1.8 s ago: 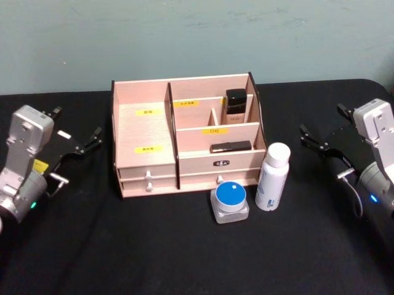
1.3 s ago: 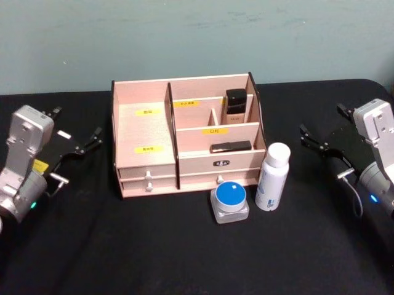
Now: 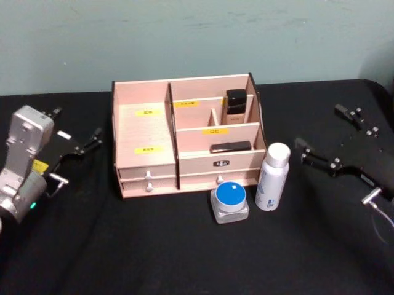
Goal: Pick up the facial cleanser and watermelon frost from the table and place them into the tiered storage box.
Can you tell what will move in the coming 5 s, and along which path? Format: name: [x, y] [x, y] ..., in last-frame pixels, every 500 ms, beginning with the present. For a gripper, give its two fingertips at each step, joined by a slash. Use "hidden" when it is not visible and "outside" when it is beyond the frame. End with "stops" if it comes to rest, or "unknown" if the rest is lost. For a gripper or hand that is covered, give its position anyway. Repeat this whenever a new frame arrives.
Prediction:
white spray bottle: [273, 177] [273, 177] [273, 177] [273, 177] [273, 177] [273, 177] [274, 176] [276, 175] [278, 174] [279, 166] [272, 145]
robot's right gripper: [301, 140]/[338, 109] [288, 180]/[319, 150] [280, 189]/[310, 161] [271, 183]/[299, 157] [262, 175]/[290, 150] [260, 174]/[288, 149] [265, 169]/[283, 152] [265, 169]/[282, 153] [267, 170]/[284, 154] [269, 163]/[286, 147] [262, 142]/[280, 123]

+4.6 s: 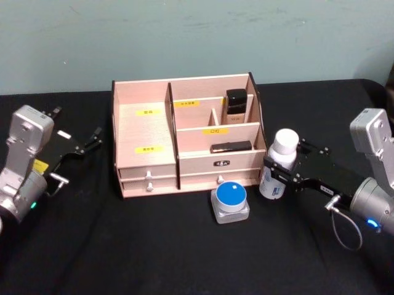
white spray bottle: [279, 164] [270, 140] [235, 119] [209, 98] [203, 85] [198, 85] [198, 92] [197, 103] [197, 105] stops
robot's right gripper: [268, 159]/[286, 143] [258, 137]/[277, 118] [222, 115]/[240, 95] [196, 95]/[214, 76] [189, 81]/[207, 63] [184, 80]/[202, 63] [186, 88]/[203, 72] [185, 102]/[201, 86] [186, 106]/[202, 91] [183, 109]/[207, 86] [189, 98]/[217, 71]

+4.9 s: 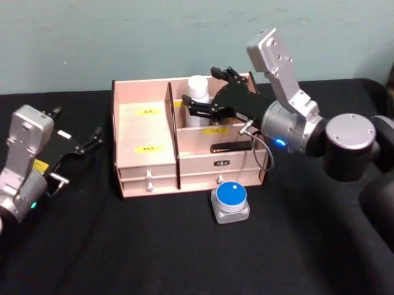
cream jar with blue lid: [230, 203] [230, 203] [230, 203] [230, 203] [230, 203] [230, 203] [230, 203] [229, 203] [229, 203] [229, 201] [222, 195]
robot's right gripper: [186, 100]/[213, 74] [207, 118]/[237, 86] [235, 183]/[263, 149] [238, 219]/[264, 188] [228, 211]/[254, 183] [219, 208]/[244, 182] [216, 209]/[241, 183] [218, 206]/[238, 185] [219, 205]/[237, 186] [219, 203]/[237, 183] [212, 199]/[230, 176]

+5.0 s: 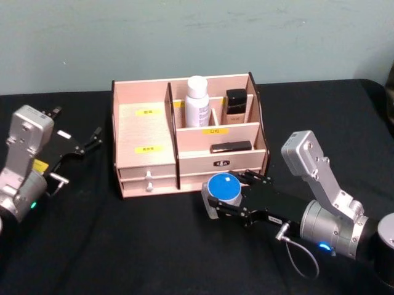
cream jar with blue lid: [222, 195] [195, 182] [170, 168] [156, 149] [150, 136] stops
robot's right gripper: [212, 199]/[230, 176] [183, 193]/[201, 166] [157, 171]/[175, 146] [145, 152]/[165, 129] [138, 138]/[158, 117] [138, 136]/[157, 115] [136, 137]/[162, 110] [132, 131]/[160, 102] [159, 108]/[191, 79] [248, 66]/[288, 44] [301, 66]/[342, 52]

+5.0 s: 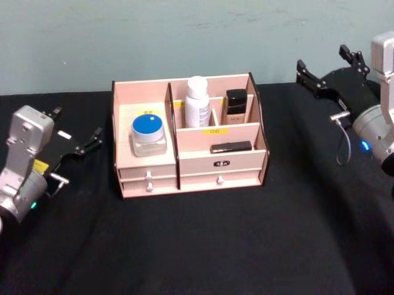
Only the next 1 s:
robot's right gripper: [301, 66]/[342, 52] [297, 90]/[334, 76] [297, 90]/[334, 76]

